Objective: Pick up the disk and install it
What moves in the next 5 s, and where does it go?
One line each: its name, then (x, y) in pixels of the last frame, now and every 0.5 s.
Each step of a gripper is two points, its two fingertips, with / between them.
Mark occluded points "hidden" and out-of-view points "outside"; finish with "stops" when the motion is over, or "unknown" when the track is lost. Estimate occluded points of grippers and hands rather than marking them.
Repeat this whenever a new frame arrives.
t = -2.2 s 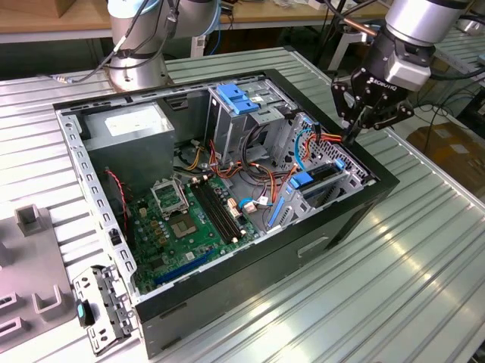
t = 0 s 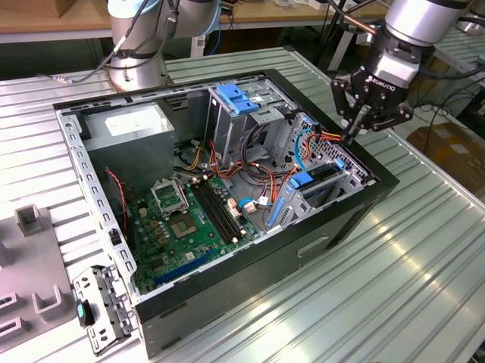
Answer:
gripper: (344, 138)/(348, 140) (343, 139)/(347, 141) (343, 139)/(347, 141) (343, 139)/(346, 141) (342, 139)/(346, 141) (338, 140)/(342, 143) (335, 142)/(339, 144) stops

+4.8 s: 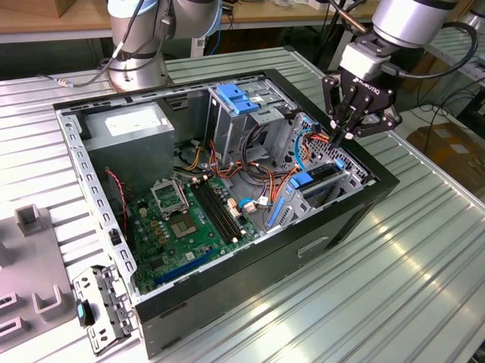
multicolored SATA power cable: (318, 138) (317, 138) (316, 139) (314, 141) (313, 144) (313, 144) (313, 145) (313, 147) (314, 148) stops
gripper: (333, 142)/(336, 145) (332, 143)/(335, 145) (330, 144)/(333, 147) (327, 147)/(330, 150) (326, 150)/(329, 153) (325, 151)/(328, 154) (325, 151)/(328, 154) (325, 153)/(328, 156) (326, 156)/(329, 159) stops

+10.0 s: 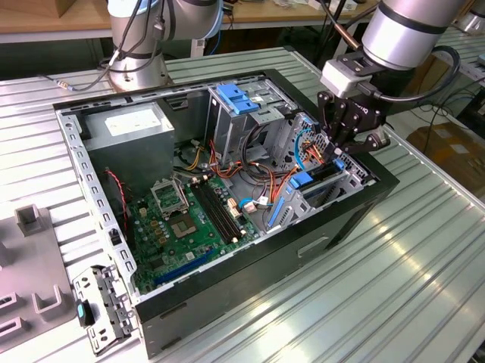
gripper: (327, 158)/(328, 158) (326, 159)/(326, 159) (326, 159)/(326, 159) (326, 159)/(326, 159) (325, 159)/(326, 159) (321, 161)/(321, 161) (322, 158)/(322, 158) (327, 150)/(327, 150) (330, 144)/(330, 144) (330, 142)/(330, 142) (327, 140)/(327, 140)

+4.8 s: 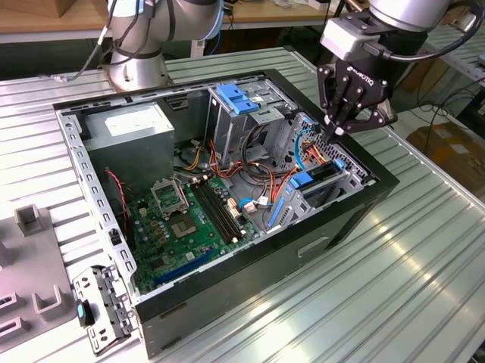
gripper: (328, 141)/(328, 141) (325, 137)/(325, 137) (318, 127)/(318, 127) (314, 123)/(315, 123) (312, 124)/(317, 129) (311, 124)/(317, 129) (314, 128)/(320, 133) (314, 133)/(320, 137) (315, 137)/(317, 138) (314, 138)/(317, 140) (311, 140)/(317, 144)

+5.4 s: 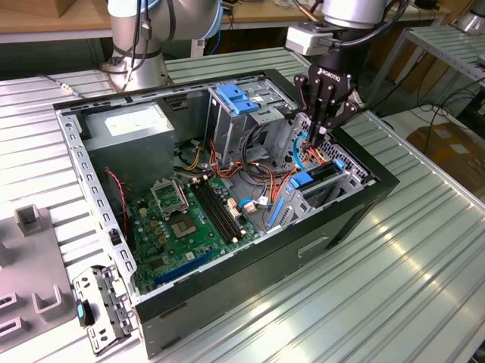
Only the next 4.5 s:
gripper: (313, 142)/(315, 143) (311, 143)/(313, 144) (306, 144)/(309, 146) (305, 145)/(308, 147) (308, 149)/(311, 151) (312, 155)/(315, 157) (316, 160)/(318, 162) stops

